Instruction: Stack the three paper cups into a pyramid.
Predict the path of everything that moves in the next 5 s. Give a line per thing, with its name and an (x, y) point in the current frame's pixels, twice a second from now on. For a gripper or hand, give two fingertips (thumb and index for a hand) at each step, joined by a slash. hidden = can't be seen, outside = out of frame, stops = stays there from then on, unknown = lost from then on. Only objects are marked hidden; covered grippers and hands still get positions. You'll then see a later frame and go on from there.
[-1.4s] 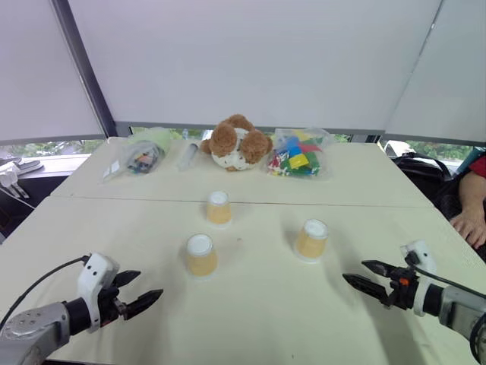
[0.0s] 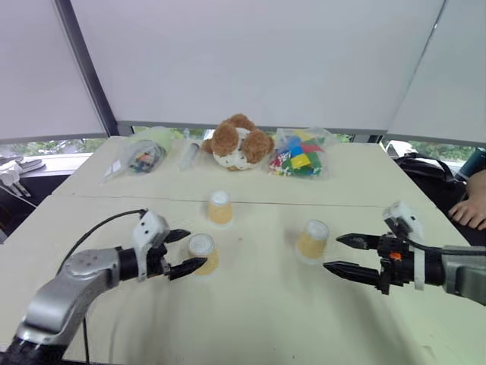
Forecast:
tan and white paper cup: (202, 257) (225, 260) (253, 263) (261, 264) stops
tan and white paper cup: (219, 210) (221, 210) (223, 210) (224, 210) (224, 210) (224, 210) (225, 208) (212, 255) (220, 259) (229, 256) (231, 255)
left gripper: (207, 259)/(191, 233) (236, 262)/(221, 233) (267, 270)/(253, 237) (263, 238)/(246, 207) (241, 203)/(219, 191) (238, 199)/(214, 193) (235, 200)/(213, 195) (226, 252)/(210, 230) (233, 259)/(220, 235) (246, 262)/(234, 232) (228, 260)/(214, 229)
right gripper: (323, 265)/(336, 239) (321, 270)/(334, 243) (322, 276)/(336, 249) (323, 277)/(338, 251) (315, 272)/(329, 247) (309, 271)/(323, 246) (310, 271)/(325, 246) (328, 268)/(342, 243) (322, 268)/(335, 244) (321, 270)/(335, 245) (327, 252)/(345, 233)

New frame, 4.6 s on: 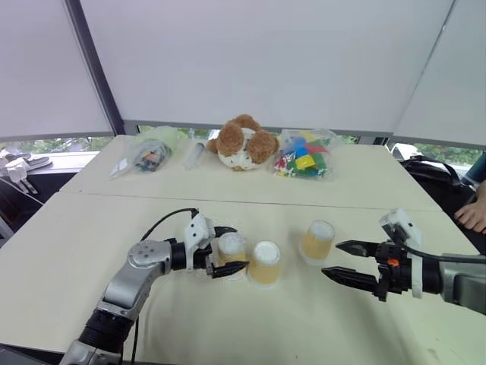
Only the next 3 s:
tan and white paper cup: (317, 243) (317, 243) (317, 243) (312, 229) (279, 210) (246, 232) (244, 233)
left gripper: (249, 262)/(237, 230) (222, 259)/(209, 228) (214, 279)/(202, 241) (210, 279)/(196, 242) (205, 278)/(189, 244) stops
right gripper: (321, 270)/(335, 246) (328, 248)/(348, 230) (311, 238)/(329, 224) (303, 221)/(320, 208) (269, 206)/(286, 187) (234, 228)/(251, 205) (229, 229)/(244, 204)
human hand: (455, 216)/(459, 223) (452, 214)/(457, 221) (453, 214)/(458, 221) (451, 209)/(455, 217) (446, 207)/(452, 215) stops

